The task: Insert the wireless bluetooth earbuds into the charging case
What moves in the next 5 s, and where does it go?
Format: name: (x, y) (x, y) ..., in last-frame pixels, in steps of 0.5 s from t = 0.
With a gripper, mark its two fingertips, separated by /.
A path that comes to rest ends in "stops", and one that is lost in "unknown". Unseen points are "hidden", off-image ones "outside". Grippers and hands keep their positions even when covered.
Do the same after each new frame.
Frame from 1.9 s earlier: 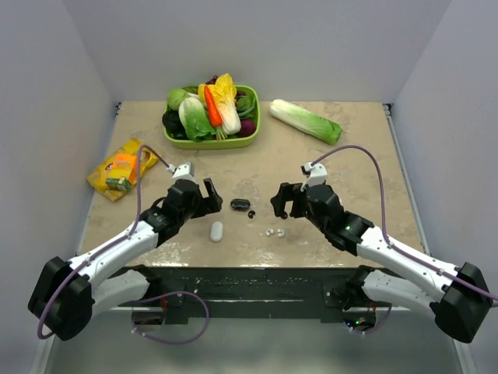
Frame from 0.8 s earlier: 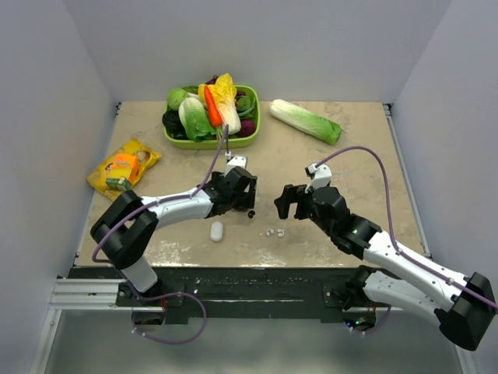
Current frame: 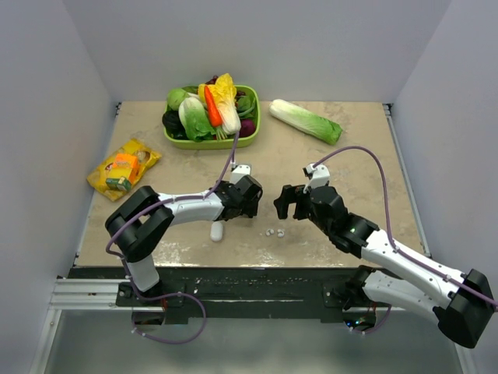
robot's left gripper: (225, 203)/(250, 206) (227, 203)/(248, 206) (228, 203)/(248, 205) (229, 187)/(248, 195) (244, 205)/(255, 225) (250, 204)/(259, 226) (251, 205)/(260, 227) (250, 202)/(260, 224) stops
robot's right gripper: (275, 201)/(300, 196) (276, 199)/(301, 195) (276, 200)/(301, 195) (275, 186)/(300, 183) (261, 205)/(283, 194) (253, 216)/(272, 203) (251, 216)/(271, 204) (255, 210)/(276, 199) (257, 208)/(272, 200) (256, 206)/(263, 202) (259, 205)/(259, 205)

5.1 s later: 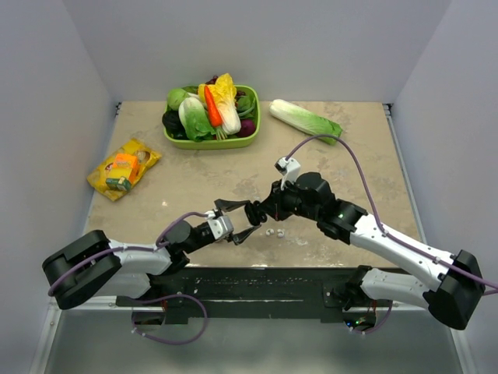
black charging case: (254, 213) (268, 202) (272, 206) (275, 206) (266, 207) (258, 208) stops
robot's left gripper: (250, 202)/(260, 223) (247, 192)/(264, 216) (258, 199)/(270, 226) (262, 192)/(269, 217) (273, 191)/(276, 213) (278, 204)/(280, 215) (279, 205)/(280, 215) (279, 205)/(280, 218) (277, 210)/(278, 218) (277, 211)/(278, 218) (267, 212)/(269, 219)
robot's right gripper: (261, 205)/(261, 205) (271, 193)/(272, 193) (276, 195)/(277, 195) (281, 194)/(282, 194) (279, 195)/(279, 195) (276, 197)/(277, 197) (277, 197)/(277, 197) (275, 198)/(275, 198) (276, 197)/(276, 197) (276, 197)/(276, 197) (271, 197)/(292, 183)

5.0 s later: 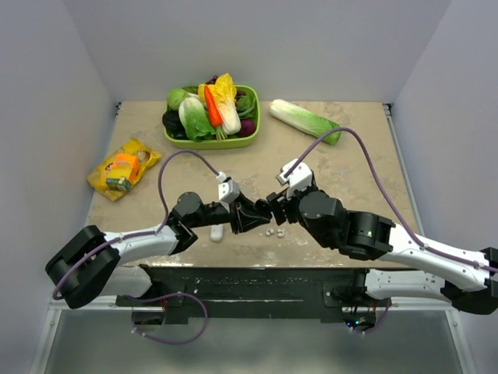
black charging case: (262, 208) (245, 230) (243, 226) (244, 227) (244, 226) (242, 223) (243, 224) (243, 224) (244, 224) (244, 225) (256, 222)
black earbud: hidden (284, 215) hidden hidden (284, 215) (284, 215) hidden hidden (282, 215) (285, 197) (272, 224)
robot's left gripper: (268, 212)/(270, 220) (249, 234)/(252, 240) (249, 228)/(251, 235) (250, 230)/(252, 238) (249, 227)/(251, 234) (248, 225)/(251, 232) (248, 226)/(251, 233) (249, 226)/(251, 233) (249, 227)/(252, 234) (250, 228)/(252, 234) (261, 228)/(261, 235)
robot's right gripper: (270, 198)/(291, 184) (285, 202)/(305, 198) (275, 222)/(288, 218) (286, 207)/(298, 205) (286, 210)/(294, 209) (285, 213)/(292, 212) (280, 211)/(287, 210) (280, 211)/(284, 210) (282, 210)/(282, 210) (285, 192)/(286, 192) (273, 222)/(273, 222)

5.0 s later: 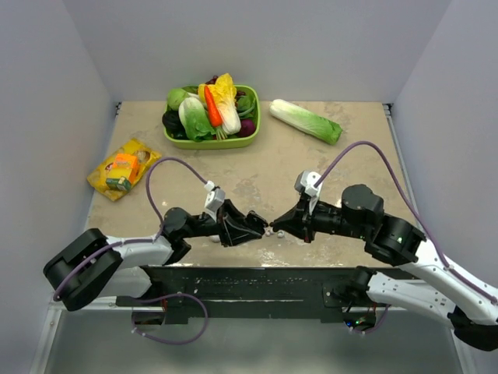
black charging case: (256, 222) (257, 227) (257, 232) (257, 233) (257, 233) (258, 234) (246, 234) (230, 225) stops
robot's left gripper: (261, 228)/(261, 235) (265, 237)/(264, 243) (264, 241)/(262, 247) (264, 241)/(262, 248) (265, 242)/(262, 249) (265, 241)/(263, 248) (254, 240)/(253, 247) (236, 224)/(237, 233) stops
robot's right gripper: (273, 222)/(273, 222) (260, 233)/(260, 232) (257, 230)/(257, 230) (255, 230)/(255, 230) (253, 230)/(253, 230) (253, 230)/(260, 217) (274, 196)/(285, 191) (254, 217)/(258, 215) (251, 218)/(252, 218) (256, 211)/(258, 211) (251, 209)/(262, 205)

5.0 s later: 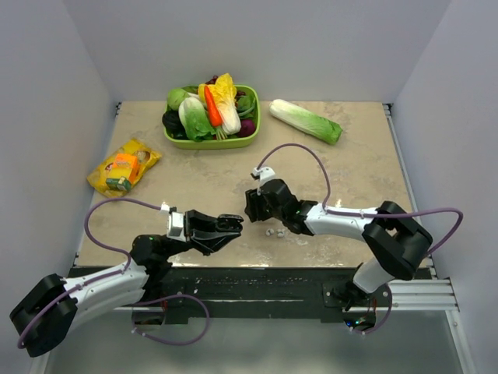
black charging case: (230, 223) (229, 223) (228, 224) (229, 223) (230, 223) (230, 224) (231, 224) (233, 223) (239, 224) (252, 228) (258, 230)
robot's left gripper: (239, 223)/(240, 232) (239, 224)/(240, 233) (238, 224)/(239, 232) (238, 223)/(239, 232) (239, 224)/(240, 233) (239, 224)/(240, 233) (240, 225)/(242, 233) (241, 225)/(243, 233) (245, 222)/(247, 230) (258, 234)/(258, 241) (264, 235)/(263, 243)
robot's right gripper: (246, 210)/(257, 205) (241, 215)/(251, 210) (240, 214)/(251, 208) (244, 209)/(255, 205) (253, 204)/(260, 201) (253, 204)/(262, 201) (255, 201)/(261, 199) (258, 199)/(258, 199) (280, 187)/(280, 187) (279, 227)/(279, 227) (269, 239)/(269, 239)

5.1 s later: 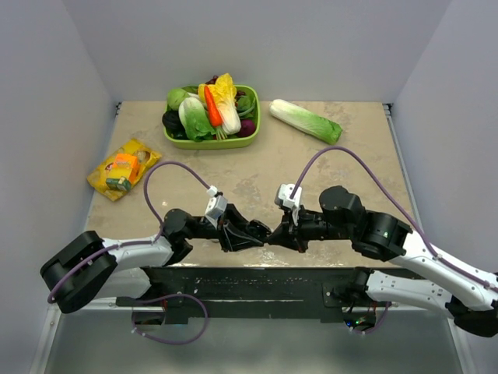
black charging case: (259, 230) (259, 230) (259, 228) (259, 229) (260, 231) (255, 189) (246, 181) (244, 184) stops
robot's left gripper: (265, 235)/(263, 243) (267, 236)/(265, 244) (268, 234)/(266, 242) (269, 232)/(267, 240) (268, 234)/(267, 241) (262, 182)/(266, 186) (251, 184)/(255, 184) (241, 185)/(250, 184) (206, 191)/(225, 185) (201, 228)/(213, 222) (199, 230)/(199, 230)
robot's right gripper: (268, 239)/(268, 239) (267, 234)/(267, 234) (266, 233)/(266, 233) (268, 232)/(274, 220) (268, 206)/(274, 200) (293, 195)/(309, 191) (281, 202)/(297, 197) (280, 201)/(296, 196) (277, 207)/(293, 201) (261, 220)/(274, 214) (261, 221)/(272, 215)

